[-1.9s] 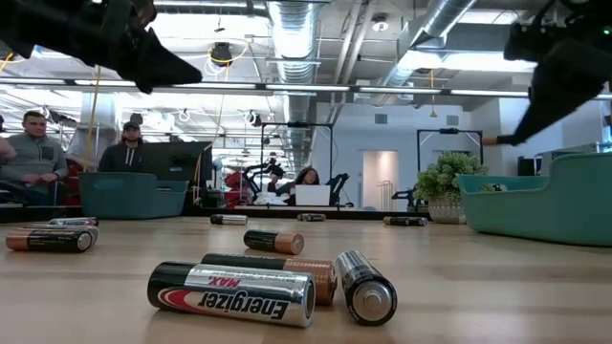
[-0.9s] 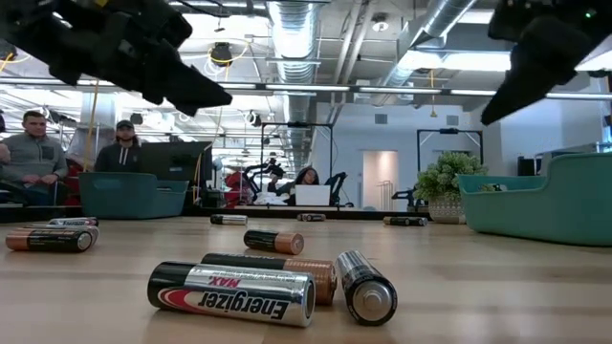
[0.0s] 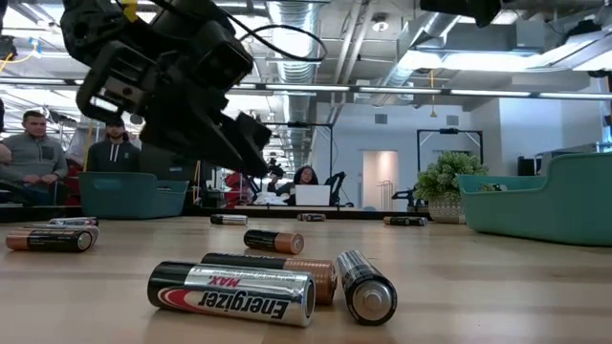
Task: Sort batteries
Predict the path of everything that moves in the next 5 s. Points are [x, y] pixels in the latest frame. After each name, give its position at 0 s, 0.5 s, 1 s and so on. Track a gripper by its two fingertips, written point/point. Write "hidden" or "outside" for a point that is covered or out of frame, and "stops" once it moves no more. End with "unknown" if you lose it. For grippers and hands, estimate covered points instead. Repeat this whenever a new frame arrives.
silver Energizer battery: [74, 224] [74, 224] [74, 224] [74, 224] [73, 224] [73, 224] [75, 225] [90, 219] [125, 188] [170, 120] [206, 66]
robot's left gripper: [262, 175]/[236, 167] [254, 199]/[217, 192] [237, 223]/[207, 223] [158, 173]/[153, 166] [70, 194]/[77, 196] [63, 219]/[66, 226] [62, 240]/[63, 245] [71, 238]/[72, 239] [116, 196]/[116, 196] [184, 119]/[184, 118] [225, 37]/[223, 34]
robot's right gripper: outside/[420, 4] outside outside outside outside/[395, 0] stops

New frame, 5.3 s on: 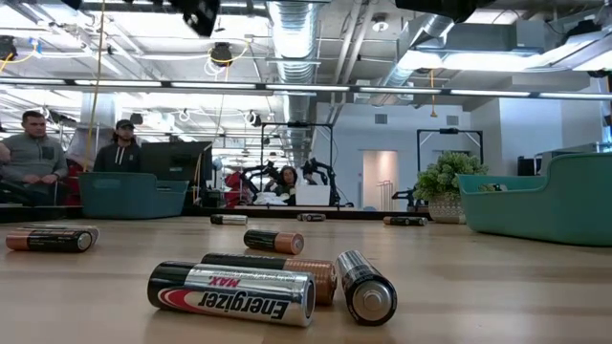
silver Energizer battery: hidden hidden hidden [231, 83] [185, 119] [179, 132] [173, 146] [166, 159] hidden hidden hidden
robot's left gripper: outside outside [258, 45]/[259, 42] [228, 89]/[230, 88] [189, 118]/[192, 119] [184, 129]/[187, 129] [167, 146]/[170, 147] [165, 147]/[172, 148] [185, 147]/[194, 146] [230, 149]/[235, 146] [230, 107]/[234, 104]
robot's right gripper: outside/[395, 4] outside/[395, 4] outside/[395, 4] outside/[395, 4] outside/[395, 4] outside/[396, 8] outside/[396, 8] outside/[396, 7] outside/[396, 7] [385, 25]/[388, 39] [349, 87]/[352, 98]

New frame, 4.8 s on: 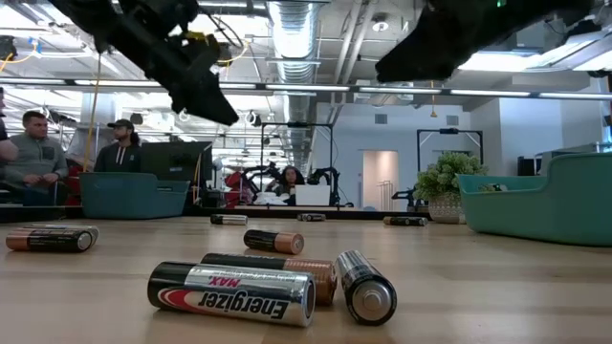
black and copper battery: [274, 242] [274, 242] [275, 241] [281, 240] [284, 239] [268, 173] [299, 89] [346, 25] [345, 48] [342, 56] [366, 68]
robot's left gripper: [233, 124]/[237, 121] [209, 115]/[212, 110] [197, 91]/[198, 83] stops
robot's right gripper: [372, 73]/[375, 83] [309, 93]/[310, 109] [239, 173]/[255, 182] [255, 257]/[274, 248] [275, 257]/[277, 256] [252, 199]/[252, 199] [293, 67]/[293, 68] [337, 11]/[337, 12] [339, 42]/[338, 42] [337, 54]/[337, 54] [343, 93]/[343, 93]

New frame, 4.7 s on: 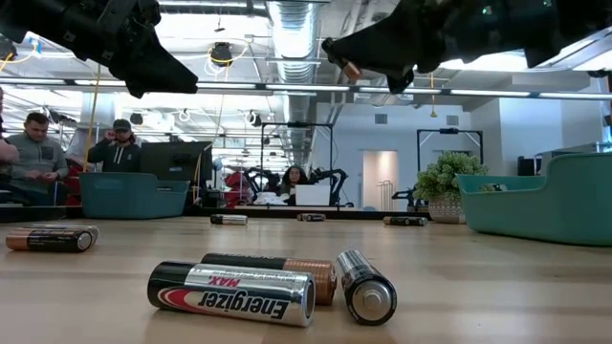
black and copper battery: [341, 59] [382, 74] hidden hidden hidden hidden hidden hidden hidden hidden hidden
robot's left gripper: [197, 89]/[197, 81] [196, 91]/[195, 84] [192, 100]/[192, 93] [205, 120]/[205, 116] [182, 151]/[179, 146] [105, 165]/[82, 158] [67, 198]/[19, 192] [55, 228]/outside [64, 236]/[9, 240] [70, 233]/[18, 237] [74, 232]/[24, 237]
robot's right gripper: [333, 50]/[332, 51] [365, 85]/[365, 85] [461, 117]/[461, 117] [505, 155]/[507, 156] [499, 140]/[499, 146] [494, 134]/[494, 140] stops

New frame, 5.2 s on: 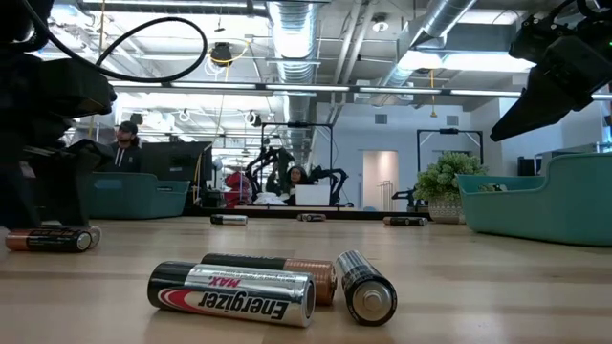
silver Energizer battery: [67, 233] [84, 233] [95, 232] [98, 233] [98, 233] [98, 233] [102, 230] [110, 213] [123, 182] [154, 111] [187, 99]
robot's left gripper: [79, 232]/[33, 236] [70, 233]/[48, 235] [79, 232]/[70, 233] [67, 242]/[55, 243] [68, 244]/[47, 245] [71, 243]/[56, 244] [71, 242]/[64, 242] [76, 235]/[69, 235] [101, 189]/[95, 188] [134, 112]/[130, 109] [176, 108]/[175, 107]

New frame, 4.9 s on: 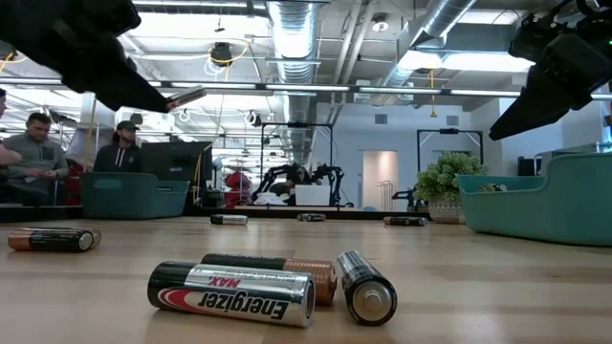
silver Energizer battery: [183, 98] [205, 103] [190, 107] [173, 115] [153, 136] hidden hidden hidden hidden hidden hidden
robot's left gripper: [168, 106]/[167, 104] [192, 109]/[193, 108] [189, 97]/[191, 97] [166, 119]/[169, 119] [150, 145]/[154, 146] [138, 166]/[146, 168] [163, 156]/[174, 157] [206, 135]/[209, 133] [205, 142]/[200, 138] [207, 143]/[201, 140] [210, 140]/[204, 136]
robot's right gripper: [492, 132]/[491, 137] [492, 132]/[491, 137] [492, 132]/[491, 137] [492, 132]/[491, 136] [491, 131]/[491, 136] [491, 130]/[490, 135] [486, 124]/[486, 130] [466, 100]/[464, 110] [430, 99]/[428, 107] [400, 129]/[394, 137] [411, 169]/[361, 167]

